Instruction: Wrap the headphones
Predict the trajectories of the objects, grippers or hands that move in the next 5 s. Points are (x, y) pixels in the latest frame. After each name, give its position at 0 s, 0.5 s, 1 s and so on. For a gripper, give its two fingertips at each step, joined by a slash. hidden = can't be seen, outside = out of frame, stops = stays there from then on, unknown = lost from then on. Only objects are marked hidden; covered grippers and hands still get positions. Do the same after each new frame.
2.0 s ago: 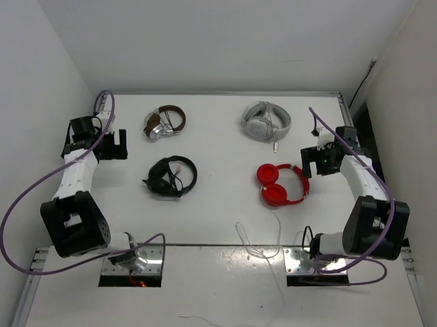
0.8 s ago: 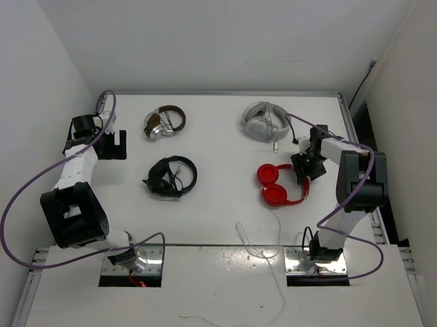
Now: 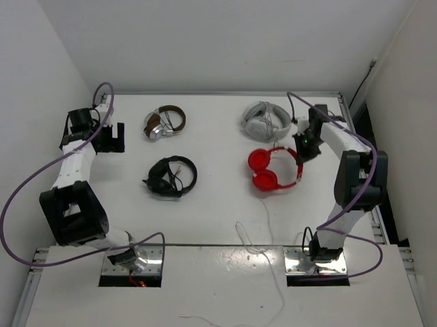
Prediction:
red headphones with white cable: (274, 169) (266, 122) (280, 111) (284, 103) (284, 102) (284, 102) (283, 105) (293, 93) (294, 92) (296, 90) (296, 88)
robot's left gripper: (101, 146)/(124, 147) (151, 143)/(168, 157) (207, 166)/(219, 183) (214, 174)/(229, 183) (218, 183)/(233, 187) (217, 178)/(230, 181) (202, 166)/(219, 176) (219, 187)/(233, 196) (222, 180)/(239, 185) (230, 172)/(246, 176) (227, 177)/(244, 180)
robot's right gripper: (298, 164)/(299, 164) (294, 121)/(294, 121) (310, 115)/(311, 115) (316, 108)/(317, 109) (314, 108)/(314, 108) (313, 110)/(313, 110) (306, 113)/(307, 113) (316, 108)/(316, 109) (313, 116)/(313, 116) stops

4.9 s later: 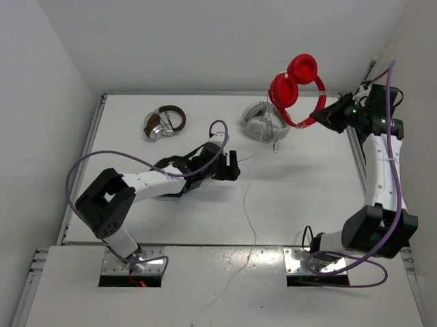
red headphones with white cable: (296, 89) (300, 84) (300, 84) (300, 84) (298, 90) (292, 103) (291, 103) (274, 112) (260, 129) (254, 142) (252, 149)
robot's left gripper: (224, 170)/(240, 173) (241, 181)/(259, 184) (256, 173)/(261, 174) (254, 177)/(258, 178) (252, 182)/(252, 182) (230, 182)/(230, 182) (222, 198)/(222, 198) (246, 178)/(246, 178) (245, 137)/(245, 137) (226, 100)/(226, 100) (211, 85)/(211, 85)
robot's right gripper: (313, 115)/(313, 116) (312, 114)/(312, 115) (310, 115)/(310, 116) (311, 116)/(311, 117) (313, 120)/(314, 120) (324, 119)/(324, 120) (321, 120)/(322, 120) (303, 121)/(303, 122) (288, 129)/(288, 129) (282, 137)/(283, 137) (280, 141)/(280, 141)

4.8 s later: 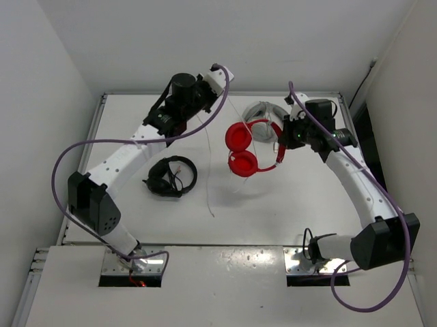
red headphones with white cable: (251, 147) (254, 152) (259, 141) (271, 134) (280, 132) (285, 133) (292, 136) (288, 142) (283, 149) (285, 151) (296, 137)
robot's left gripper: (217, 88)/(217, 88) (205, 78)/(205, 78) (181, 100)/(181, 100) (211, 144)/(211, 144) (241, 173)/(241, 173) (240, 177)/(242, 179) (224, 154)/(230, 165) (241, 137)/(245, 148) (247, 135)/(250, 145) (248, 144)/(248, 144) (222, 154)/(222, 154)
robot's right gripper: (280, 139)/(281, 139) (279, 144)/(280, 144) (288, 140)/(288, 140) (294, 130)/(295, 130) (311, 145)/(311, 145) (318, 146)/(319, 146) (323, 152)/(323, 152) (320, 152)/(321, 152) (316, 154)/(316, 154) (316, 155)/(316, 155) (330, 154)/(331, 154)

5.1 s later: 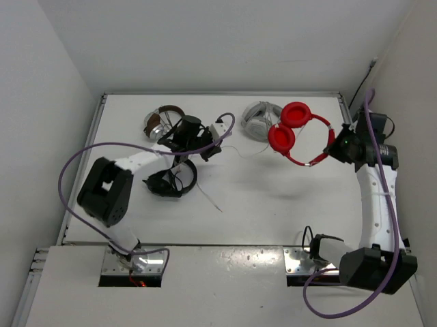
red headphones with white cable: (298, 134) (288, 131) (282, 130) (282, 127) (273, 131) (271, 141) (270, 144) (269, 145) (268, 146) (268, 144) (265, 143)
robot's left gripper: (222, 151)/(222, 151) (243, 160)/(243, 160) (256, 129)/(256, 129) (253, 152)/(253, 152) (270, 133)/(270, 133) (270, 121)/(270, 121) (263, 111)/(263, 111) (263, 115)/(263, 115) (276, 120)/(276, 120) (268, 112)/(268, 112) (252, 105)/(252, 105)
robot's right gripper: (327, 150)/(328, 151) (315, 144)/(316, 145) (313, 142)/(314, 142) (314, 137)/(314, 137) (306, 136)/(306, 136) (304, 141)/(305, 141) (304, 139)/(304, 139) (301, 141)/(301, 140) (299, 141)/(300, 141) (299, 143)/(299, 143) (298, 139)/(299, 138)

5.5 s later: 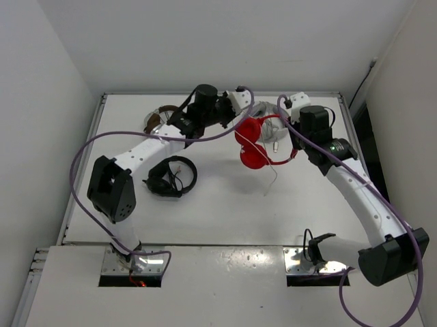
red headphones with white cable: (262, 142) (270, 150) (269, 144) (272, 147) (273, 150) (275, 152) (277, 151) (274, 151) (274, 151) (275, 150) (274, 144)
robot's left gripper: (239, 109)/(239, 109) (225, 111)/(226, 114) (219, 142)/(220, 144) (224, 194)/(228, 201) (226, 202)/(244, 215) (224, 193)/(241, 199) (222, 210)/(229, 213) (235, 214)/(245, 216) (229, 213)/(240, 216) (238, 213)/(238, 213) (239, 216)/(239, 216)
robot's right gripper: (298, 134)/(299, 134) (304, 137)/(304, 137) (304, 132)/(305, 131) (306, 138)/(306, 138) (306, 140)/(307, 140) (309, 143)/(310, 143) stops

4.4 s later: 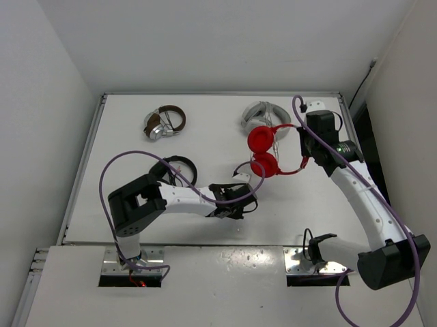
red headphones with white cable: (274, 151) (275, 144) (270, 144) (267, 145) (263, 152) (258, 155) (252, 158) (249, 162) (258, 169) (272, 178) (280, 186)
robot's left gripper: (237, 213)/(238, 213) (237, 219)/(237, 219) (251, 203)/(251, 203) (250, 160)/(250, 160) (248, 124)/(248, 124) (250, 115)/(250, 115) (231, 117)/(231, 117) (227, 137)/(227, 137) (232, 158)/(232, 158) (260, 177)/(260, 177) (266, 184)/(266, 184)
robot's right gripper: (309, 145)/(309, 144) (310, 142)/(310, 142) (301, 141)/(302, 141) (298, 141)/(299, 141) (297, 148)/(297, 148) (289, 148)/(290, 148) (284, 144)/(285, 144) (279, 154)/(280, 154) (283, 159)/(283, 159) (304, 183)/(304, 183) (310, 194)/(310, 195)

